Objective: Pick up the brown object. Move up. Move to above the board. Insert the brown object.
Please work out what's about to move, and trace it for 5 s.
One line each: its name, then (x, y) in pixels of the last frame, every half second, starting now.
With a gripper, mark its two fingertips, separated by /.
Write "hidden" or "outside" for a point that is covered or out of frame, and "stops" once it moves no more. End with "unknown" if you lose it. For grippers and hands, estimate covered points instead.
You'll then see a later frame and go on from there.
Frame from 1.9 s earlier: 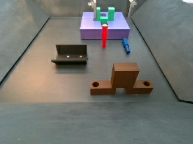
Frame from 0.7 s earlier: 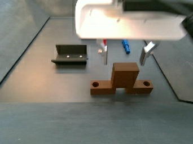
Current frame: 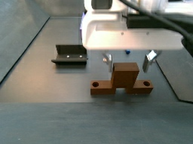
brown T-shaped block with two holes: (122, 80) (122, 80) (123, 80) (123, 80) (123, 79) (123, 79) (124, 79) (125, 78) (127, 69) (140, 32) (134, 5)
gripper: (110, 69)/(142, 70) (111, 76)/(143, 76) (111, 75)/(142, 76) (111, 74)/(141, 74) (111, 74)/(141, 74) (118, 74)/(132, 74) (119, 73)/(133, 73) (118, 72)/(132, 73) (121, 60)/(136, 61) (132, 8)/(154, 9) outside

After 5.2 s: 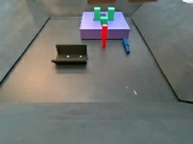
brown T-shaped block with two holes: (125, 0) hidden hidden hidden hidden hidden hidden (109, 0) (107, 2) (106, 5) (106, 9)

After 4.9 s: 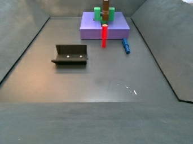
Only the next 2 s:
brown T-shaped block with two holes: (106, 9) (106, 10) (103, 14) stops
gripper: outside outside (102, 1)/(102, 3) (103, 3)/(103, 6) (103, 3)/(103, 6)

